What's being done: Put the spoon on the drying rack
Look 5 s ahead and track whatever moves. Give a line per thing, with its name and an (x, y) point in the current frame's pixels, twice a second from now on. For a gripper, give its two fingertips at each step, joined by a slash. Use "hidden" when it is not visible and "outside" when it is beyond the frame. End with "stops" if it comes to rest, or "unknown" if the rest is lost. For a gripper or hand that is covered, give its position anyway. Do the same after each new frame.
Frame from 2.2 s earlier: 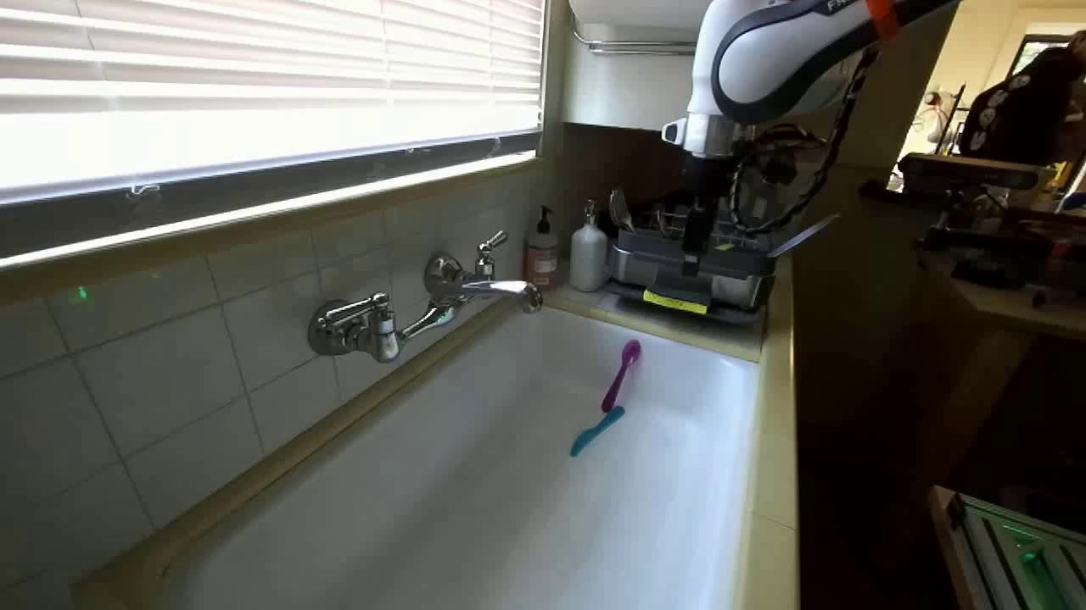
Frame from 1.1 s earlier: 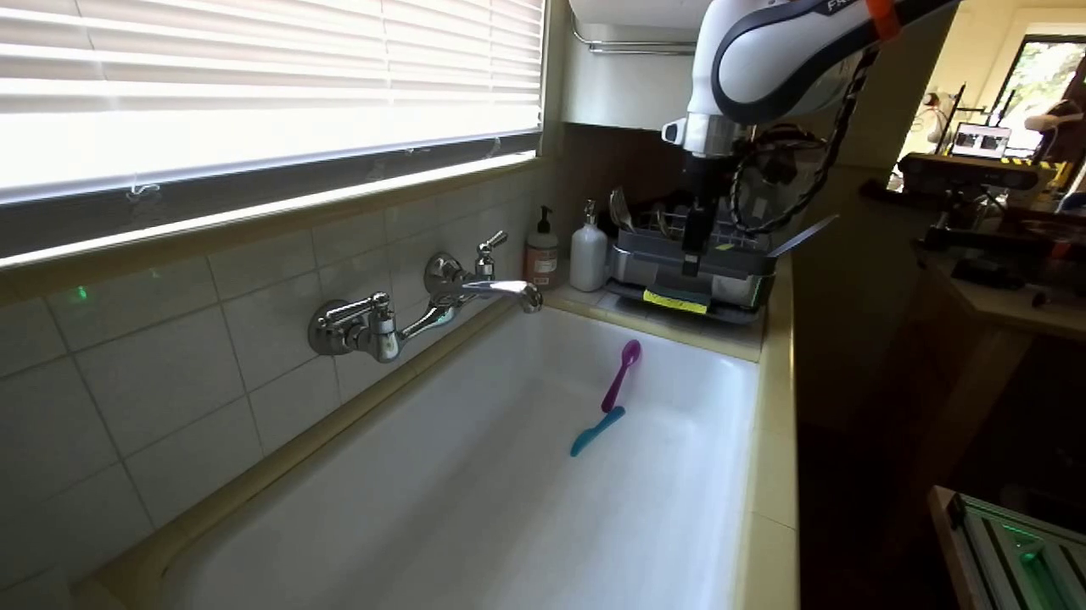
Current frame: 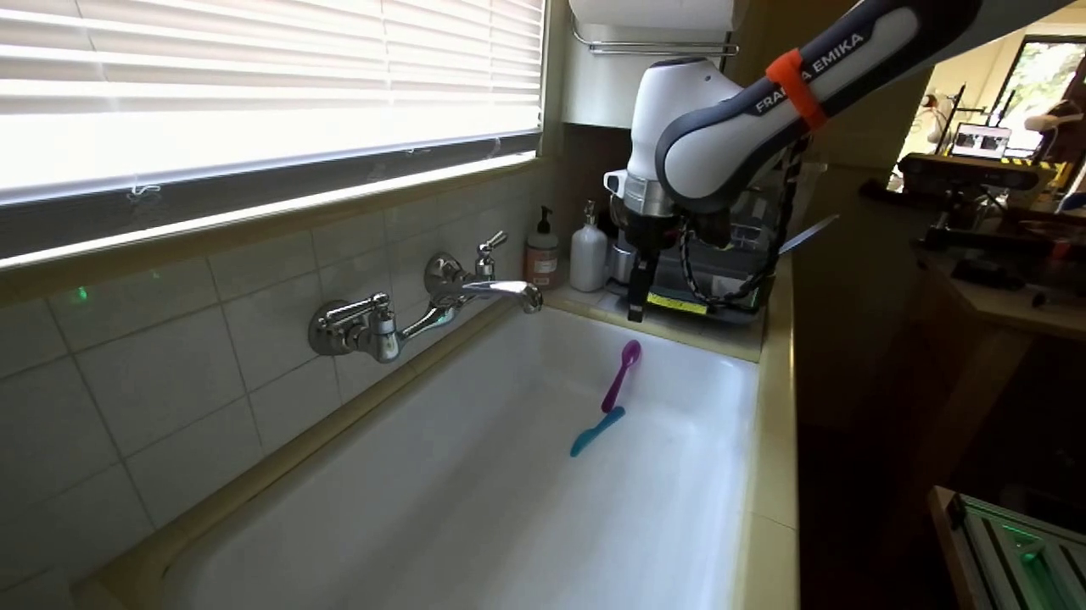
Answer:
purple plastic spoon: (621, 374) (621, 374) (621, 374) (621, 374) (621, 374) (621, 374) (621, 375) (622, 377) (622, 379) (601, 394) (579, 408)
gripper: (643, 290)/(636, 319) (641, 296)/(619, 322) (628, 333)/(590, 351) (640, 344)/(599, 358) (651, 355)/(607, 366) (651, 355)/(608, 364) (647, 359)/(610, 367) (632, 364)/(619, 367) (628, 366)/(620, 368) (637, 361)/(610, 368) (632, 354)/(591, 364)

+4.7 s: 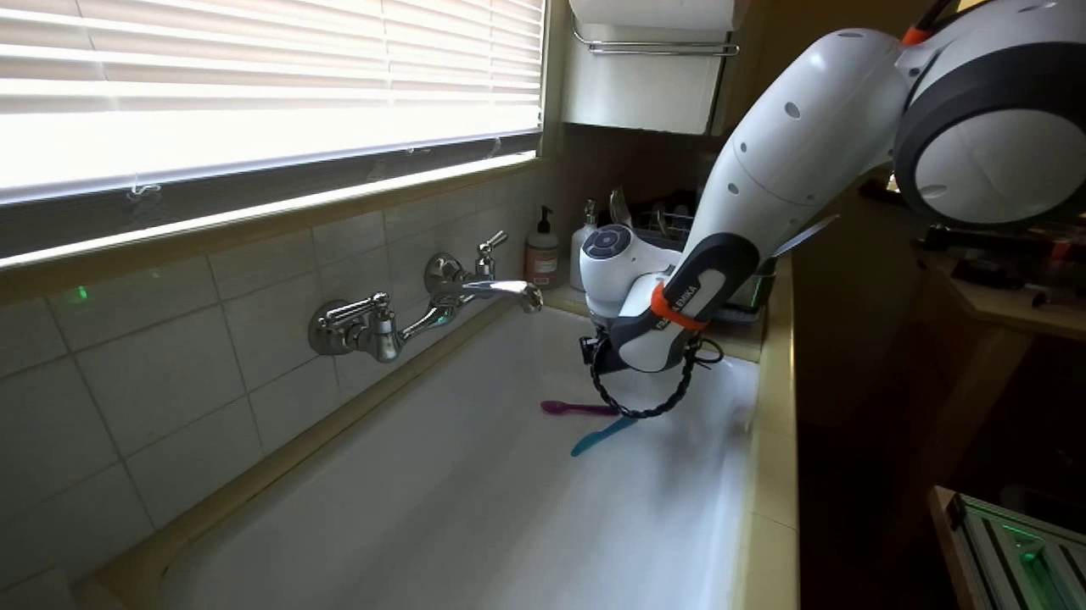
gripper: (640, 358)/(603, 367) (613, 352)/(572, 361) (586, 360)/(550, 372) (601, 369)/(576, 389) (603, 366)/(579, 387) (585, 360)/(565, 383) (582, 381)/(567, 406) (576, 387)/(565, 414) (570, 391)/(561, 417) (561, 403)/(557, 414) (560, 408)/(557, 419)

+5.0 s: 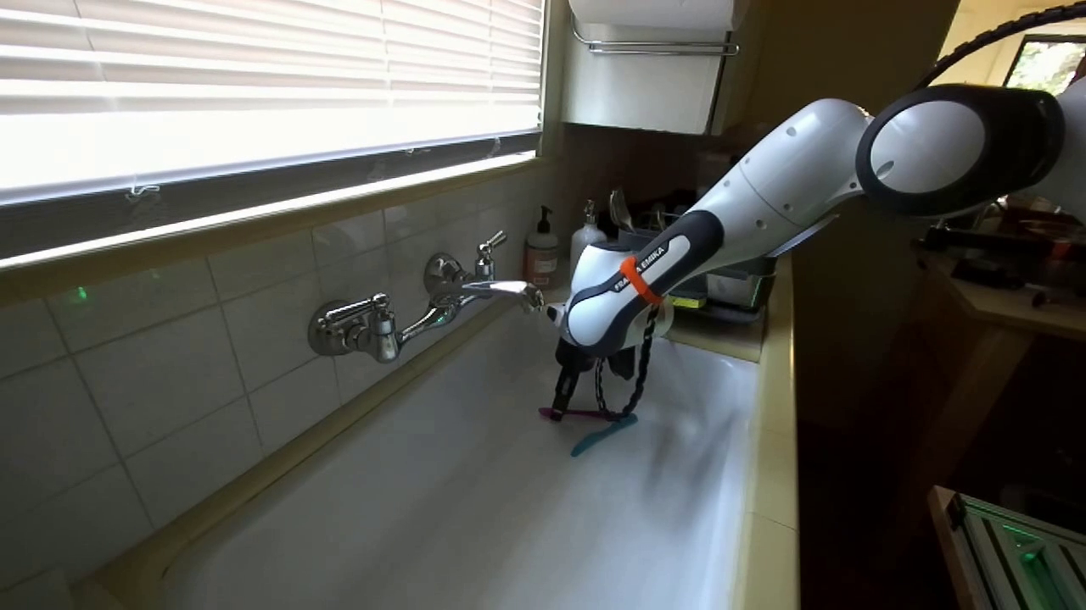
purple plastic spoon: (577, 413) (565, 397) (557, 371) (567, 341) (591, 299) (618, 260) (636, 266) (593, 480) (599, 518) stops
gripper: (560, 408)/(557, 419) (548, 392)/(544, 402) (539, 365)/(534, 374) (547, 329)/(540, 339) (575, 285)/(567, 293) (606, 243)/(596, 249) (643, 213)/(632, 218) (673, 195)/(662, 199) (639, 237)/(623, 248) (609, 300)/(596, 315) (606, 322)/(594, 333)

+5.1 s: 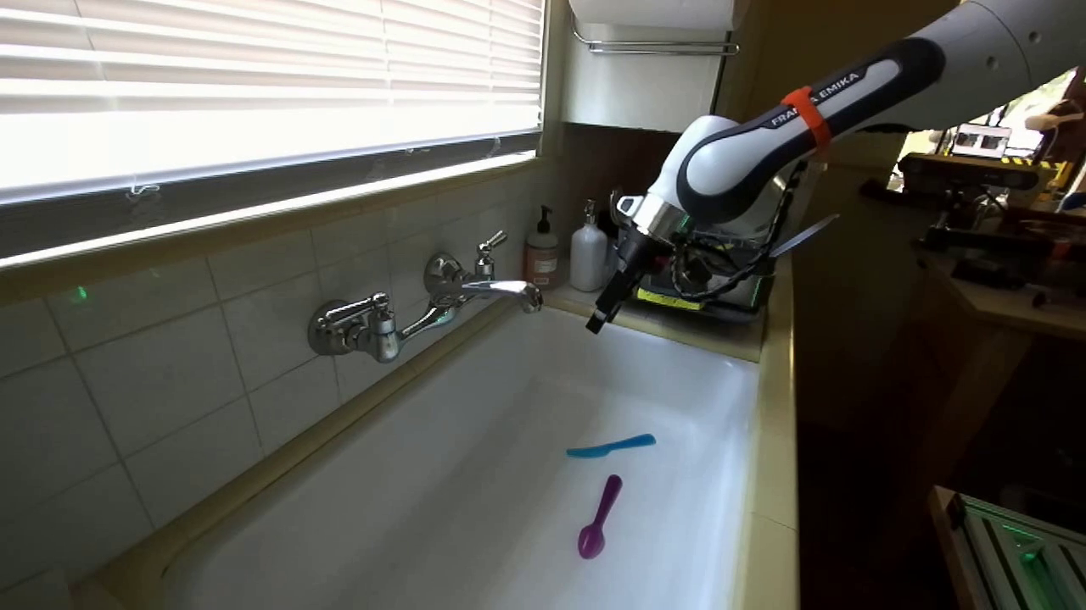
gripper: (606, 322)/(593, 333) (607, 320)/(595, 331) (613, 326)/(603, 337) (608, 318)/(597, 331) (609, 318)/(598, 330) (609, 317)/(598, 330) (609, 317)/(598, 330) (604, 319)/(594, 333) (600, 320)/(592, 337) (598, 332)/(591, 351) (588, 425)/(593, 462)

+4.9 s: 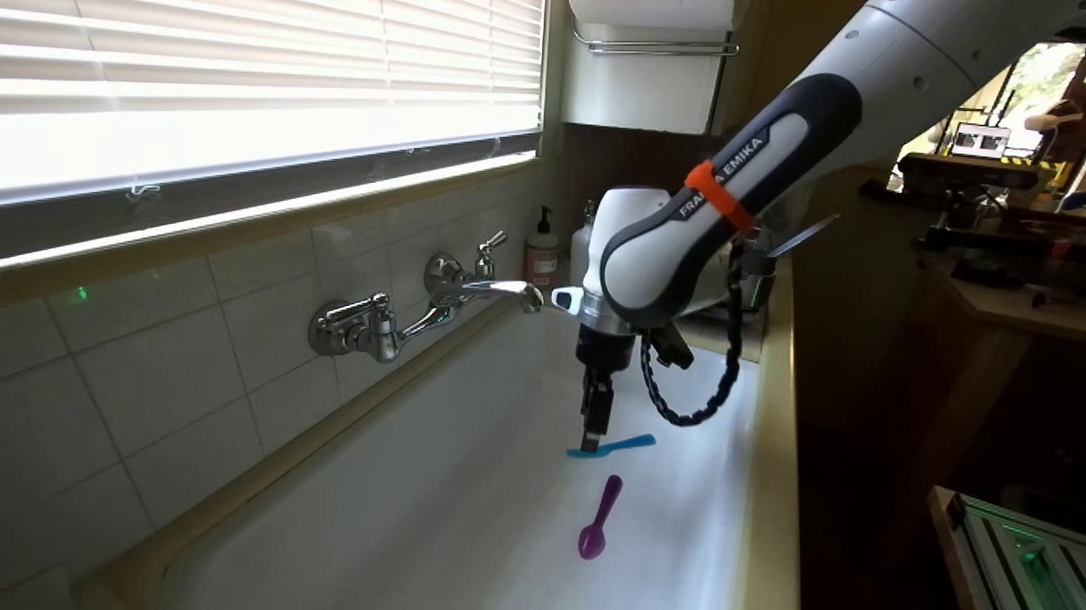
gripper: (587, 413)/(589, 446) (590, 460)/(609, 507) (579, 471)/(604, 518) (576, 470)/(602, 518) (582, 470)/(616, 514) (591, 471)/(632, 509) (584, 472)/(627, 508) (576, 493)/(623, 527) (574, 502)/(621, 535) (573, 504)/(619, 536) (572, 511)/(610, 537)

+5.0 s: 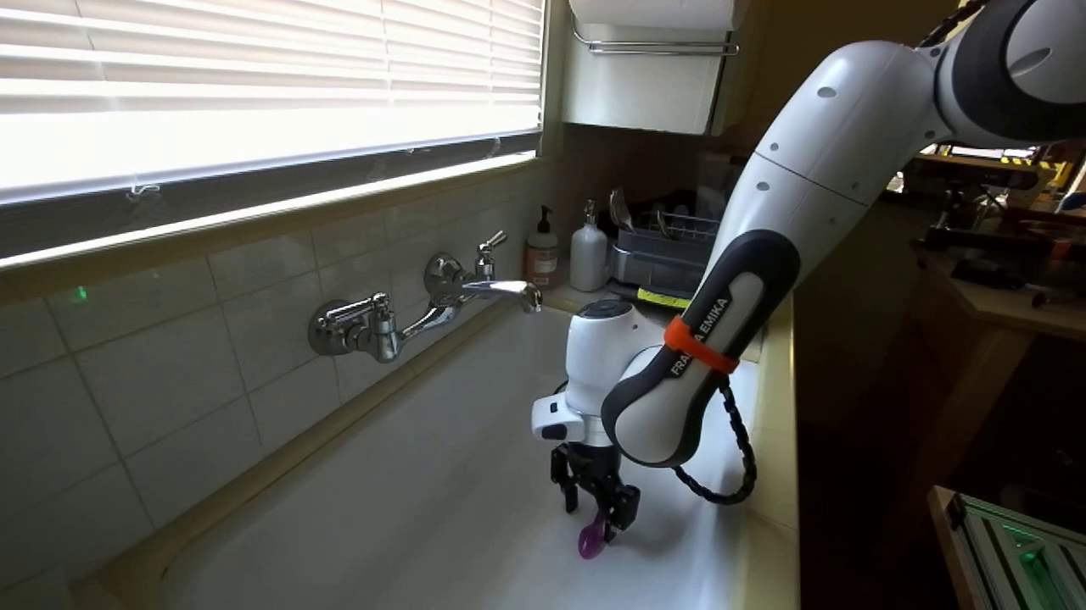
purple plastic spoon: (599, 518) (590, 519) (590, 520) (589, 504) (596, 473) (620, 403) (636, 333) (648, 295) (649, 284) (657, 248) (663, 222)
gripper: (572, 511)/(610, 537) (579, 518)/(592, 527) (582, 521)/(591, 528) (579, 509)/(589, 516) (586, 472)/(595, 480) (611, 403)/(616, 412) (625, 325)/(626, 334) (642, 287)/(641, 296) (640, 276)/(639, 285) (655, 239)/(652, 247) (661, 210)/(657, 217)

